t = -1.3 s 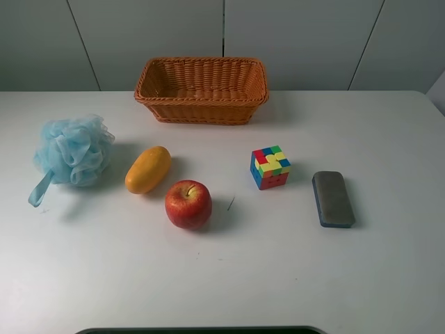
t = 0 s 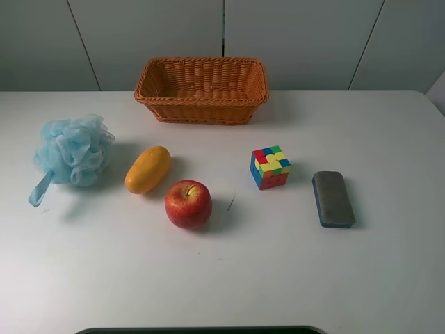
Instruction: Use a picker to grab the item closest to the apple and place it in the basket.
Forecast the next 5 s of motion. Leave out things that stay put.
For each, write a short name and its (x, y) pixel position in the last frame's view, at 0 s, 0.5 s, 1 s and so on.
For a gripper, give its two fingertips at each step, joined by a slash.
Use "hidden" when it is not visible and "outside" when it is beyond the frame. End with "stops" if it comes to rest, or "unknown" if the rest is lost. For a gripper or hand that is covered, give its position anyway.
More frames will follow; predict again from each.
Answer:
yellow-orange mango: (148, 170) (148, 170) (148, 170) (148, 170) (148, 170) (148, 171) (148, 144) (148, 113) (155, 79) (174, 61) (191, 77)
black two-finger gripper: outside outside outside (115, 145)/(158, 153) (127, 165)/(167, 173) (132, 177)/(169, 185) (133, 151)/(170, 159) (132, 119)/(171, 127) (140, 84)/(176, 91) (162, 64)/(192, 68) (178, 74)/(206, 77)

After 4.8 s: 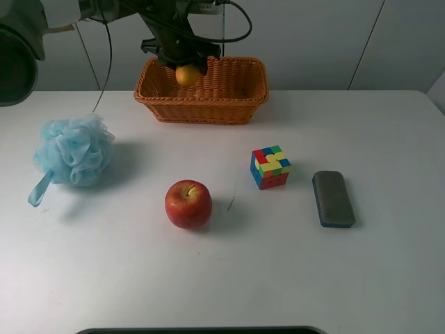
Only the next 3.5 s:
yellow-orange mango: (188, 72) (195, 85) (191, 87) (185, 87) (179, 87) stops
black two-finger gripper: (178, 72)/(204, 75) (178, 76)/(209, 80) (140, 59)/(179, 66) (94, 35)/(140, 47) (47, 12)/(102, 29) outside outside outside

